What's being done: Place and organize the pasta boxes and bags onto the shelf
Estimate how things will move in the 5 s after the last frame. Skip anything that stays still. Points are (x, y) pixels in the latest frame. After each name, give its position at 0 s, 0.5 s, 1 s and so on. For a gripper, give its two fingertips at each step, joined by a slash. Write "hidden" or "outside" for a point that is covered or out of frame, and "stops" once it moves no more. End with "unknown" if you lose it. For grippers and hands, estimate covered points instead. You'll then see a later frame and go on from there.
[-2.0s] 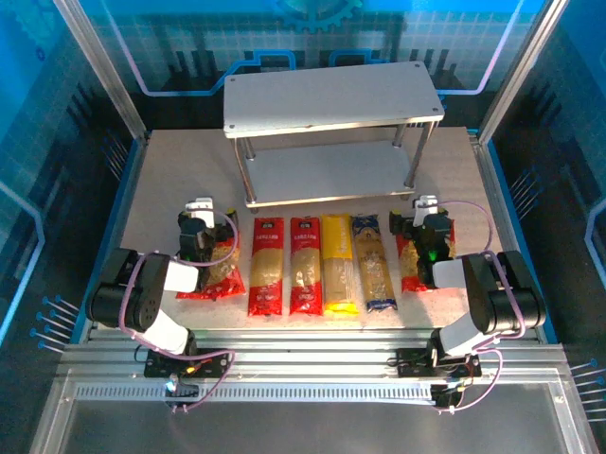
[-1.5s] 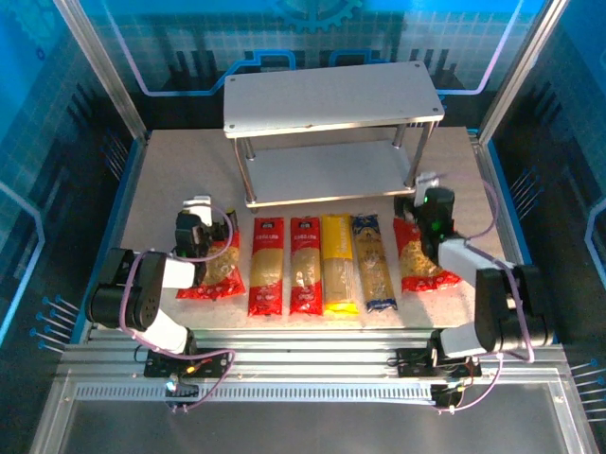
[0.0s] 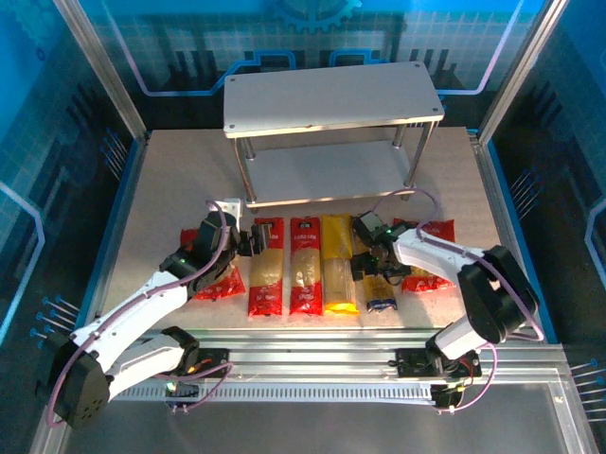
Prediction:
blue spaghetti bag: (374, 262) (374, 261) (376, 249) (380, 220) (377, 190) (375, 167) stops
left gripper: (230, 233)/(268, 228) (228, 232)/(266, 227) (224, 230)/(262, 225) (221, 229)/(259, 223) (219, 228)/(256, 223) (216, 227)/(254, 221) (215, 224)/(253, 219) (217, 228)/(255, 223) (218, 230)/(256, 227) stops
right gripper: (355, 270)/(392, 265) (358, 267)/(387, 262) (367, 254)/(386, 251) (370, 229)/(389, 225) (367, 202)/(385, 198) (364, 181)/(382, 178) (358, 177)/(390, 173) (350, 205)/(386, 201) (324, 263)/(360, 257) (322, 275)/(353, 270) (329, 274)/(351, 270)

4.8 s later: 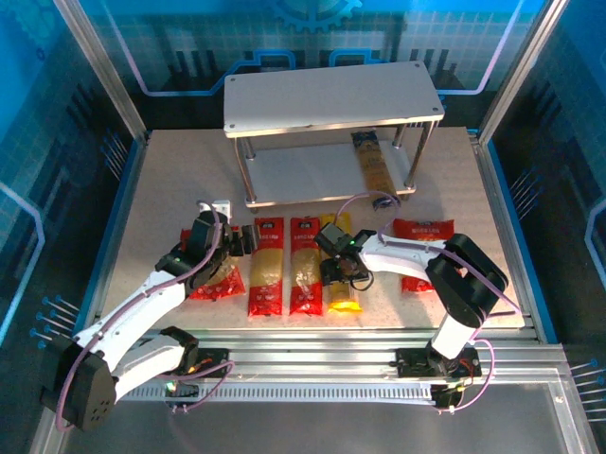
yellow spaghetti bag: (340, 262) (343, 261) (348, 222) (345, 184) (340, 169) stops
left gripper: (219, 231)/(257, 228) (218, 231)/(256, 228) (218, 231)/(256, 228) (218, 231)/(256, 228) (218, 231)/(256, 228) (217, 231)/(255, 228) (218, 234)/(256, 231) (223, 245)/(260, 243) stops
right gripper: (326, 274)/(350, 270) (334, 272)/(352, 269) (341, 236)/(359, 232) (337, 199)/(355, 195) (333, 183)/(351, 180) (329, 181)/(354, 178) (321, 189)/(355, 185) (305, 238)/(340, 233) (291, 267)/(326, 261) (287, 276)/(318, 270) (293, 272)/(315, 268)

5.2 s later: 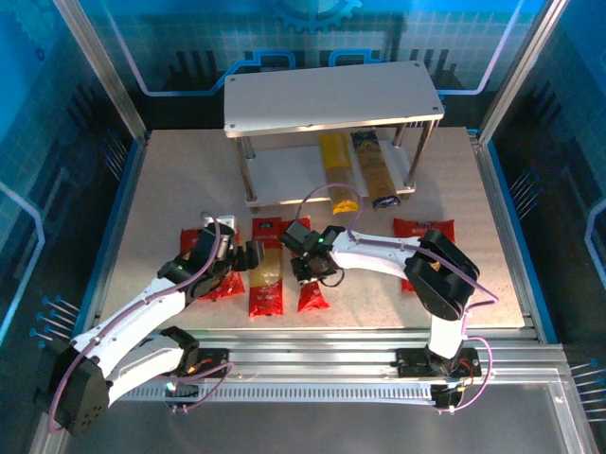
red spaghetti bag: (304, 265) (303, 231) (302, 198) (302, 180) (303, 175) stops
left gripper: (223, 247)/(261, 245) (221, 246)/(259, 244) (219, 245)/(257, 242) (217, 246)/(255, 243) (217, 246)/(255, 243) (217, 247)/(255, 245) (224, 254)/(262, 253) (241, 262)/(276, 262) (250, 264)/(282, 264) (258, 265)/(278, 265) (261, 265)/(277, 265)
right gripper: (296, 270)/(313, 267) (296, 238)/(313, 234) (296, 205)/(313, 202) (294, 191)/(311, 188) (294, 186)/(311, 183) (290, 180)/(318, 178) (292, 183)/(326, 180) (312, 192)/(348, 187) (335, 210)/(375, 203) (340, 212)/(381, 205) (344, 212)/(386, 205)

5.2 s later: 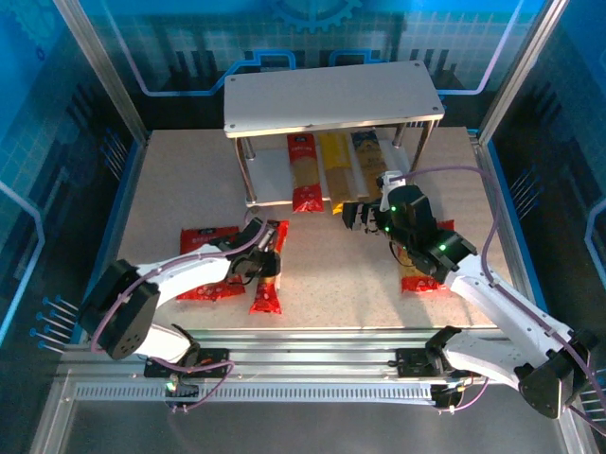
red spaghetti bag: (270, 266) (265, 231) (271, 194) (275, 176) stops
red bag of short pasta: (427, 255) (427, 255) (427, 255) (427, 255) (427, 255) (427, 255) (427, 255) (427, 254) (426, 250) (422, 235) (418, 181)
left gripper: (261, 265)/(277, 266) (257, 231)/(273, 232) (263, 197)/(279, 197) (269, 179)/(285, 179) (272, 181)/(292, 181) (276, 190)/(302, 192) (279, 199)/(311, 204) (268, 206)/(305, 212) (251, 211)/(291, 216) (246, 209)/(286, 214) (243, 207)/(283, 211)
right gripper: (346, 211)/(387, 204) (347, 213)/(388, 206) (348, 217)/(390, 211) (351, 220)/(392, 213) (361, 223)/(402, 217) (378, 228)/(419, 226) (395, 234)/(435, 234) (402, 237)/(442, 239) (405, 238)/(440, 241) (413, 225)/(430, 228) (412, 174)/(429, 176)

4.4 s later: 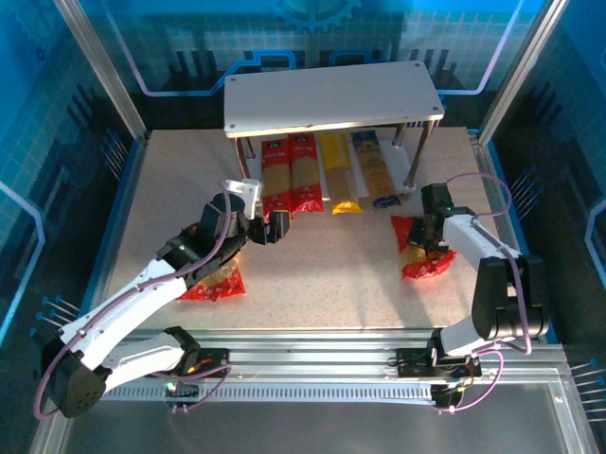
red bag of short pasta: (423, 246) (419, 192) (414, 137) (410, 83) (401, 83) (394, 83) (397, 84) (398, 84) (402, 86) stops
left gripper: (247, 210)/(287, 215) (244, 207)/(284, 212) (241, 205)/(281, 208) (238, 202)/(277, 205) (236, 203)/(275, 206) (233, 203)/(273, 206) (230, 203)/(270, 205) (214, 206)/(254, 203) (204, 213)/(242, 206) (201, 231)/(238, 225) (198, 250)/(234, 244)
right gripper: (413, 236)/(431, 238) (412, 184)/(429, 187) (412, 133)/(427, 135) (411, 81)/(425, 83) (398, 75)/(416, 78) (387, 72)/(410, 74) (387, 86)/(428, 83) (400, 94)/(440, 92) (399, 116)/(442, 113) (402, 134)/(450, 131) (405, 152)/(458, 150)

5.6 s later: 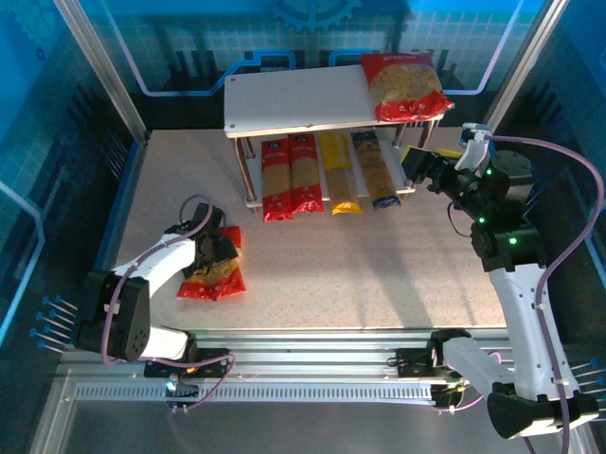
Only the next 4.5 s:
red bag of short pasta: (212, 263) (217, 251) (211, 241) (207, 187) (221, 125) (241, 90) (268, 74) (278, 79) (282, 85) (283, 88)
left gripper: (203, 257)/(232, 250) (211, 249)/(227, 244) (200, 235)/(215, 233) (191, 181)/(204, 181) (201, 121)/(215, 122) (223, 86)/(238, 87) (252, 69)/(267, 70) (263, 74)/(278, 76) (257, 79)/(284, 83) (225, 72)/(263, 73)
right gripper: (404, 156)/(460, 156) (406, 157)/(463, 156) (405, 159)/(461, 159) (392, 170)/(442, 169) (376, 180)/(420, 177) (363, 184)/(405, 181) (357, 186)/(398, 184) stops

